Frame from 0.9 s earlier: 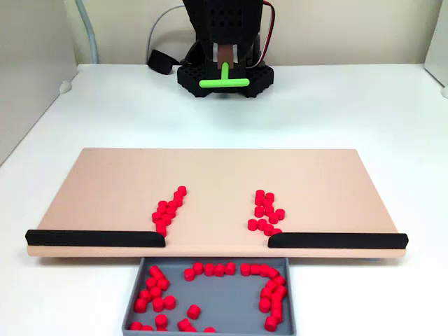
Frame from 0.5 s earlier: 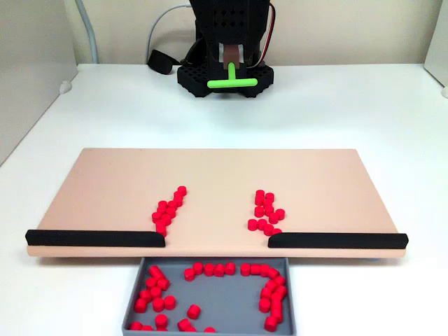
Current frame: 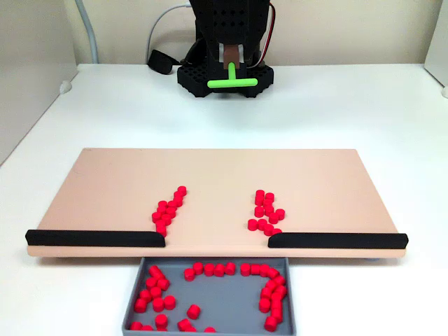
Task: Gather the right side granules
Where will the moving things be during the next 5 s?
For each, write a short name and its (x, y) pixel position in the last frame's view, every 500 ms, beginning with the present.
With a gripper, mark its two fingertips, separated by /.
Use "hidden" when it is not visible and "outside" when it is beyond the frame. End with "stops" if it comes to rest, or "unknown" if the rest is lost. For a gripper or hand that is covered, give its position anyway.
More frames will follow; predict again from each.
green T-shaped pusher with brown handle: (232, 68) (230, 68) (229, 68) (228, 68) (226, 72) (193, 87) (162, 123) (131, 156) (114, 178) (119, 189) (124, 199)
gripper: (220, 55)/(229, 55) (218, 55)/(228, 55) (216, 55)/(226, 55) (216, 55)/(225, 55) (214, 59)/(224, 59) (178, 74)/(187, 74) (125, 116)/(134, 113) (90, 152)/(96, 148) (73, 180)/(80, 174) (77, 199)/(83, 193) (88, 205)/(93, 199)

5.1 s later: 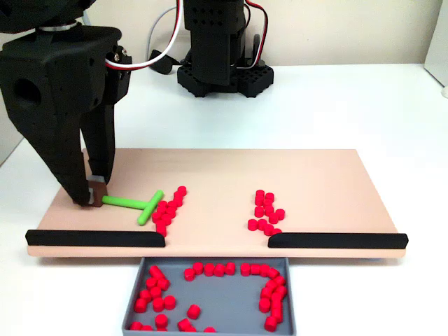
green T-shaped pusher with brown handle: (125, 202) (137, 205) (146, 207) (152, 207) (159, 207) (166, 202) (175, 193) (170, 158) (206, 102) (207, 97) (208, 92)
red cylindrical granule: (178, 196) (179, 196) (187, 195) stops
red cylindrical granule: (178, 202) (179, 201) (188, 201) (194, 201) (201, 201) (206, 201) (211, 200) stops
red cylindrical granule: (172, 206) (183, 207) (193, 207) (199, 207) (205, 207) (209, 206) stops
red cylindrical granule: (163, 206) (174, 207) (185, 209) (191, 209) (198, 209) (202, 210) stops
red cylindrical granule: (171, 212) (181, 213) (192, 214) (199, 214) (205, 214) (209, 214) stops
red cylindrical granule: (162, 211) (171, 213) (182, 215) (189, 215) (195, 215) (200, 216) stops
red cylindrical granule: (157, 217) (167, 219) (179, 221) (186, 221) (194, 222) (198, 222) stops
red cylindrical granule: (166, 219) (177, 221) (188, 224) (194, 225) (201, 226) (204, 227) stops
red cylindrical granule: (161, 225) (165, 225) (177, 228) (184, 228) (192, 229) stops
gripper: (91, 207)/(97, 200) (104, 212)/(109, 205) (114, 215)/(119, 208) (126, 216)/(130, 209) (130, 216)/(134, 208) (127, 212)/(132, 205) (134, 194)/(139, 188) (138, 148)/(148, 145) (193, 90)/(202, 90) (208, 83)/(217, 84) (201, 77)/(212, 78)

